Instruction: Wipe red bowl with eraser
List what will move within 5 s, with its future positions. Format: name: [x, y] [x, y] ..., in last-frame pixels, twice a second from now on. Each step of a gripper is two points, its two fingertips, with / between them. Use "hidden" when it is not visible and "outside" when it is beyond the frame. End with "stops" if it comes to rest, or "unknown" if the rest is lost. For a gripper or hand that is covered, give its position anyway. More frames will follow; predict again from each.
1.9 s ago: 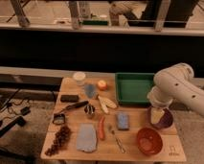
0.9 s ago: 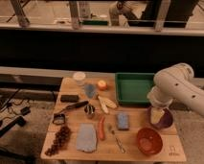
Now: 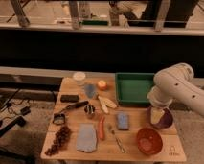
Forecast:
robot's right gripper: [153, 121]/[147, 97] [153, 121]/[147, 97] [137, 123]/[129, 99] [114, 125]/[105, 101] [112, 125]/[102, 101] [104, 123]/[95, 100] [88, 117]/[78, 95] [80, 111]/[70, 91] [76, 106]/[66, 88] [75, 106]/[65, 88] [68, 103]/[59, 86]

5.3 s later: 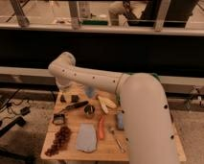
robot's right gripper: [67, 102]/[58, 84] [66, 102]/[60, 85] [65, 101]/[59, 84] [64, 102]/[60, 86] [66, 102]/[62, 86] [68, 102]/[64, 86] [67, 103]/[63, 87] [68, 103]/[63, 88] [68, 104]/[64, 89] stops

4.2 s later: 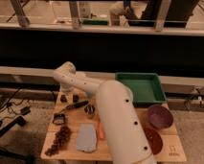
black rectangular eraser: [69, 98] [69, 98] [69, 97] [68, 96] [67, 94] [68, 92] [76, 94] [89, 98] [104, 103] [115, 108] [122, 112]
robot's right gripper: [69, 104]/[64, 89] [69, 104]/[64, 89] [69, 104]/[64, 90] [67, 100]/[66, 95] [66, 97]/[65, 94] [65, 91]/[64, 88] [73, 94]/[72, 90] [86, 97]/[85, 93] [100, 100]/[100, 96] [114, 106]/[113, 102] [122, 110]/[122, 106]

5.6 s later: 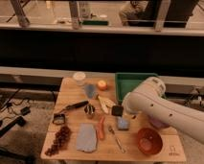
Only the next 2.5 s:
black rectangular eraser: [124, 113] [129, 115] [143, 120] [149, 124] [149, 125] [150, 129]
robot's right gripper: [122, 110]/[122, 105] [127, 112]/[127, 108] [143, 117]/[143, 113] [148, 121]/[148, 117] [147, 121]/[147, 117] [148, 126]/[148, 121]

